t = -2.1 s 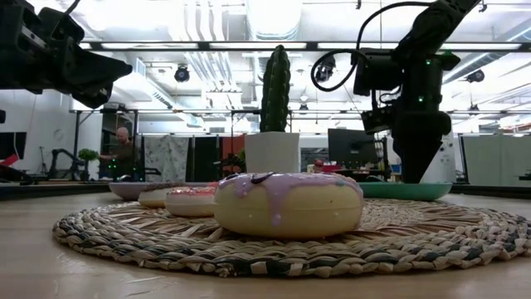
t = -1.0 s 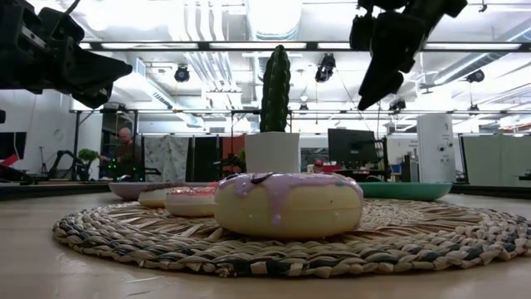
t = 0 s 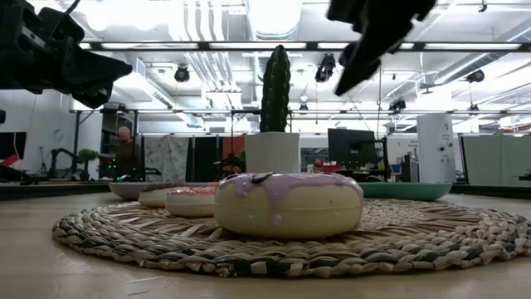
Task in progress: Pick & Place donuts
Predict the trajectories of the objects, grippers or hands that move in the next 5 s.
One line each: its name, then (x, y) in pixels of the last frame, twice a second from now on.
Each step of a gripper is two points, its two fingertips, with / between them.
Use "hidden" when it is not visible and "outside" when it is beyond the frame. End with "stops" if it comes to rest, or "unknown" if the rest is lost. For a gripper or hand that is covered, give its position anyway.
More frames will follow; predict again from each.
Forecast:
robot's right gripper: (351, 75)/(338, 93) (312, 91)/(301, 104) (279, 120)/(274, 127) (287, 160)/(277, 160) (290, 170)/(278, 168) (293, 174)/(280, 172) (293, 178)/(280, 176) (289, 182)/(277, 179) (287, 188)/(276, 184) (287, 192)/(278, 189) (285, 191)/(279, 189)

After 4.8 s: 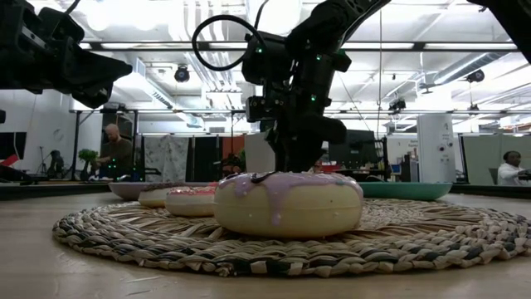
pale green frosted donut: hidden hidden (247, 151) (229, 150) (212, 150) (200, 154) (195, 168) (195, 174) (196, 176) (189, 182) (185, 186)
robot's right gripper: (285, 192)/(279, 189) (281, 183)/(277, 181) (240, 127)/(239, 128) (231, 119)/(231, 119) (203, 132)/(204, 132) (197, 154)/(198, 153) (192, 168)/(193, 166) (191, 174)/(192, 173) (192, 176)/(193, 174) stops

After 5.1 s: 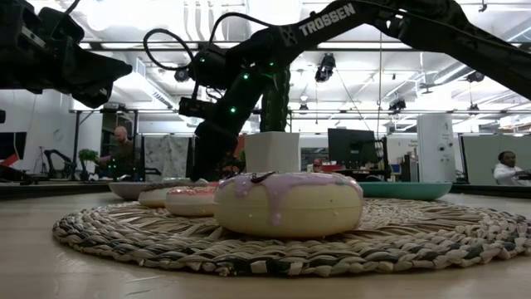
robot's right gripper: (194, 177)/(196, 174) (193, 128)/(196, 127) (198, 114)/(199, 114) (215, 93)/(215, 94) (256, 76)/(256, 76) (294, 71)/(294, 71) (321, 58)/(321, 58) (356, 56)/(356, 56) (376, 60)/(376, 60) (375, 61)/(375, 61) (338, 56)/(338, 56)

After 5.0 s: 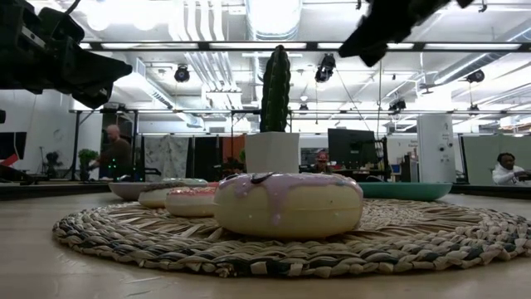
robot's right gripper: (340, 54)/(340, 54) (286, 58)/(286, 58) (250, 73)/(250, 73) (241, 102)/(240, 104) (235, 120)/(233, 127) (223, 146)/(222, 152) (224, 169)/(223, 171) (226, 186)/(225, 185) (227, 196)/(226, 194) stops

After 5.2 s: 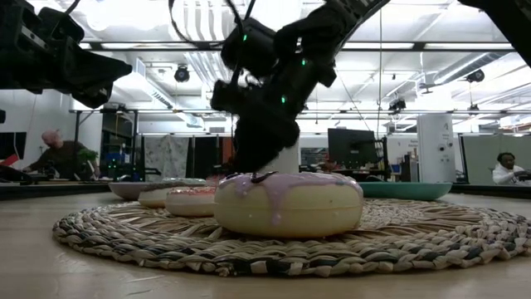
small red frosted donut: (222, 184) (240, 130) (283, 131) (331, 137) (355, 150) (368, 164) (376, 173) (387, 180) hidden hidden hidden
robot's right gripper: (225, 188)/(225, 188) (234, 120)/(234, 125) (281, 133)/(282, 138) (331, 135)/(333, 140) (352, 149)/(357, 154) (366, 168)/(374, 171) (369, 176)/(378, 179) (386, 185)/(395, 186) stops

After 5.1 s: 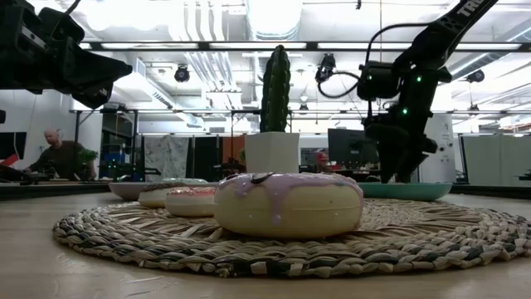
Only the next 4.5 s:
robot's right gripper: (384, 184)/(397, 184) (364, 136)/(374, 141) (367, 90)/(369, 99) (375, 78)/(373, 89) (384, 75)/(380, 88) (411, 68)/(405, 74) (413, 74)/(413, 74) (416, 77)/(416, 77) (420, 75)/(420, 75) (420, 75)/(420, 75)

